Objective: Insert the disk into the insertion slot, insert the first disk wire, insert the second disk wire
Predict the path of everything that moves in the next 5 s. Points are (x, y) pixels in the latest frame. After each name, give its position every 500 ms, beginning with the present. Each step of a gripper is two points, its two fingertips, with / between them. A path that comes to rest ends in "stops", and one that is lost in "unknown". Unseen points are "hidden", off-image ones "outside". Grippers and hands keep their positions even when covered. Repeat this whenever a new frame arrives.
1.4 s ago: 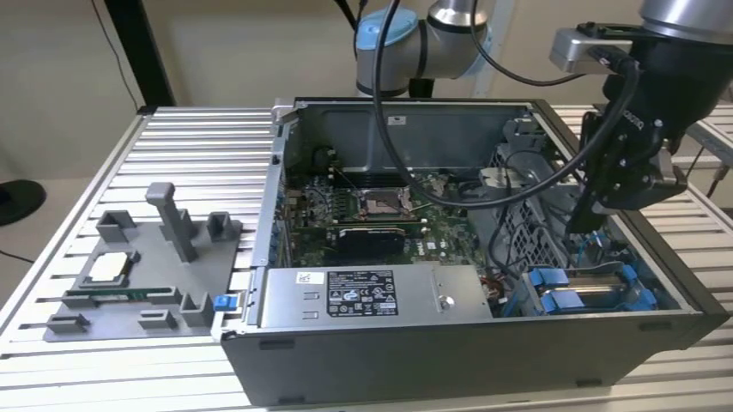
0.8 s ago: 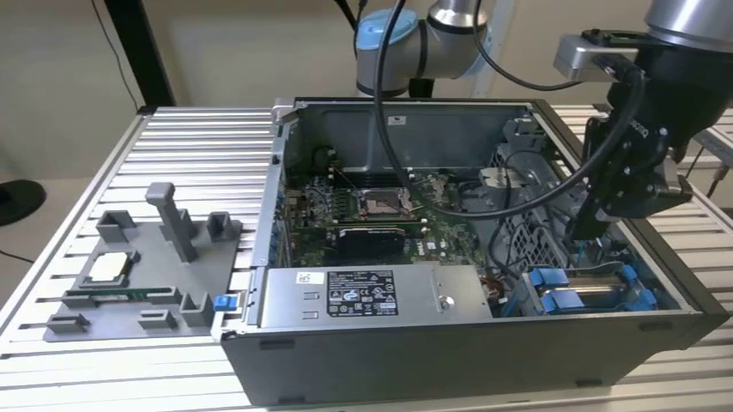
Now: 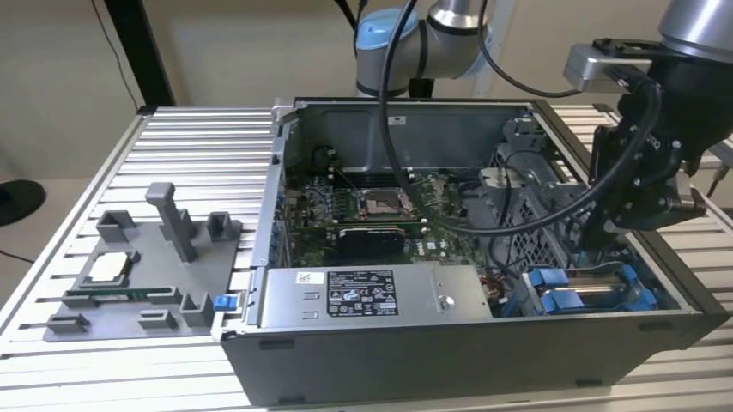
black disk power wire: (570, 225) (574, 225) (578, 225) (582, 225) stops
gripper: (595, 238)/(595, 238) (602, 244)/(602, 244) (611, 250)/(611, 250) (621, 254)/(621, 254) (628, 256)/(628, 256) (629, 256)/(629, 256) (629, 256)/(629, 256) (631, 259)/(631, 259) (631, 262)/(631, 262) (627, 261)/(627, 261) (623, 262)/(623, 262)

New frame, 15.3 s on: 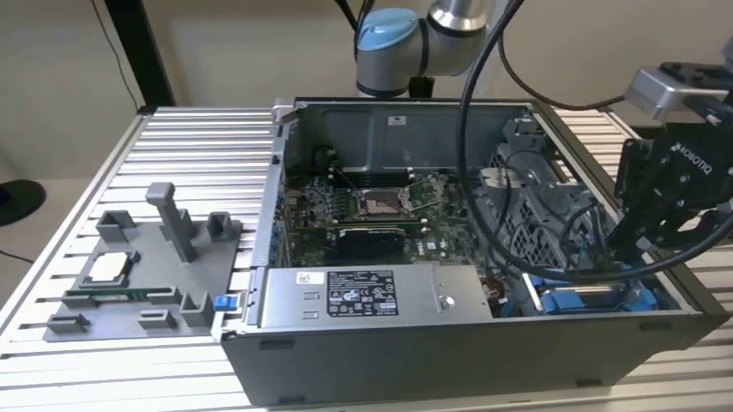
gripper: (619, 249)/(619, 249) (629, 237)/(629, 237) (636, 236)/(636, 236) (648, 235)/(648, 235) (650, 236)/(650, 236) (650, 236)/(650, 236) (649, 236)/(649, 236) (647, 236)/(647, 236) (641, 239)/(641, 239) (637, 241)/(637, 241) (620, 203)/(672, 265)

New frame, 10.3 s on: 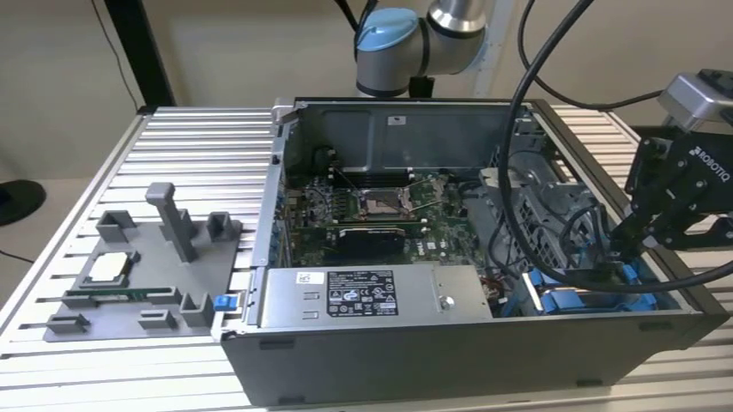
blue and black disk data wire: (591, 223) (591, 223) (591, 223) (591, 223) (591, 223) (591, 223) (592, 221) (592, 217) (591, 213) (591, 209) (590, 205)
gripper: (611, 206)/(655, 271) (611, 206)/(655, 271) (614, 216)/(645, 264) (622, 243)/(622, 243) (622, 243)/(622, 243) (622, 243)/(622, 243) (623, 242)/(623, 242) (626, 237)/(626, 237) (625, 232)/(625, 232) (626, 226)/(626, 226) (626, 221)/(626, 221)

